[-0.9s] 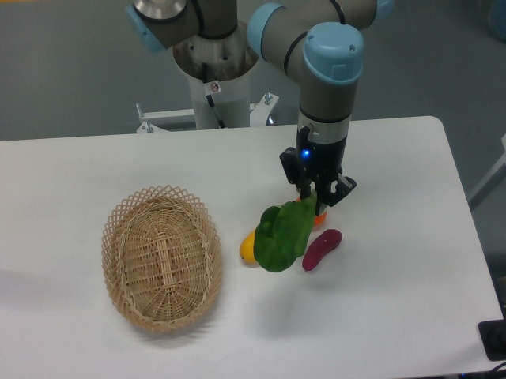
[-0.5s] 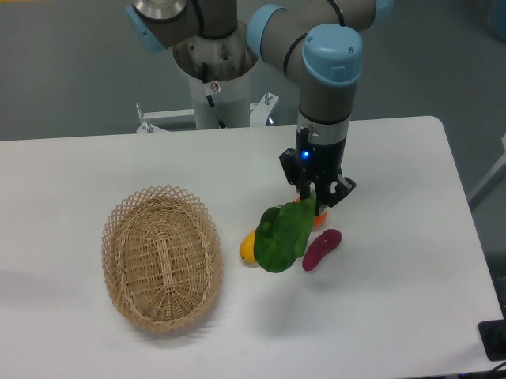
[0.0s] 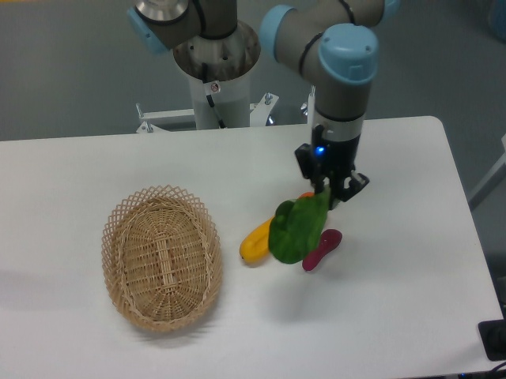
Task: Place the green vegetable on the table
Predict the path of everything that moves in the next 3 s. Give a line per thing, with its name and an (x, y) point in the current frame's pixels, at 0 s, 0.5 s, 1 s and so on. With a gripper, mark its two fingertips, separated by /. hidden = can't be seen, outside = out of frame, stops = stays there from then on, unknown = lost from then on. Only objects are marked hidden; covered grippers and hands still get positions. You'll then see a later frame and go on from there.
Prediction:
green leafy vegetable: (300, 226) (345, 202) (368, 208) (370, 219) stops
black two-finger gripper: (319, 196)/(333, 206) (366, 178)/(379, 189) (388, 184)/(401, 196) (382, 186)/(400, 201) (382, 177)/(420, 203) (367, 169)/(410, 195) (357, 160)/(403, 188)

